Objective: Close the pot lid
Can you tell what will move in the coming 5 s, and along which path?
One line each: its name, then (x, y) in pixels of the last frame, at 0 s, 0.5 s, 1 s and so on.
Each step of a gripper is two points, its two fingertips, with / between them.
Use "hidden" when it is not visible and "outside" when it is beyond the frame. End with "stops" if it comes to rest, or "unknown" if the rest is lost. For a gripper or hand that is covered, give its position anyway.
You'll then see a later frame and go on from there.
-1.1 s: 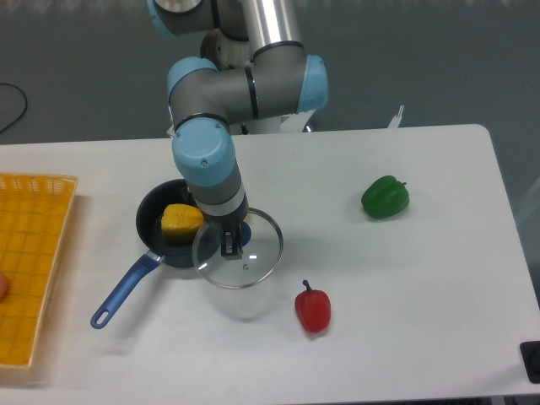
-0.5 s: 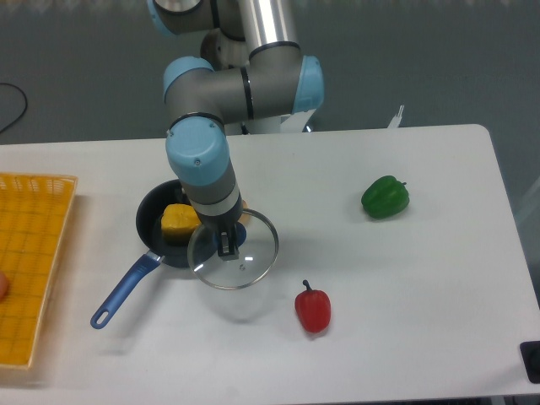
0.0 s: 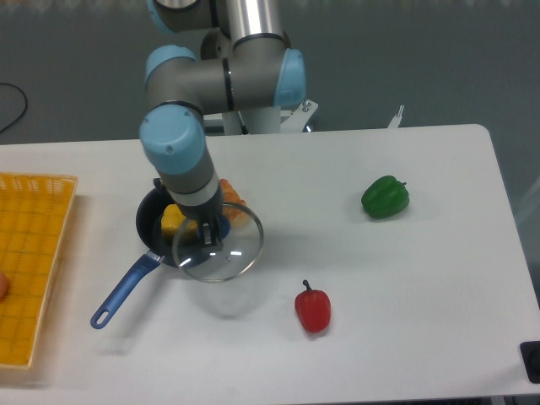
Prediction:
glass lid with blue knob: (218, 241) (203, 231) (197, 226) (193, 224) (189, 222) (186, 221) (185, 220) (181, 221) (181, 217) stops
gripper: (219, 240)/(217, 221) (201, 232)/(199, 212) (194, 228)/(193, 208) (188, 226)/(188, 206) (186, 222)/(186, 202) (185, 221)/(185, 201) (185, 219)/(185, 199) (181, 220)/(181, 200) (182, 217)/(182, 197) stops

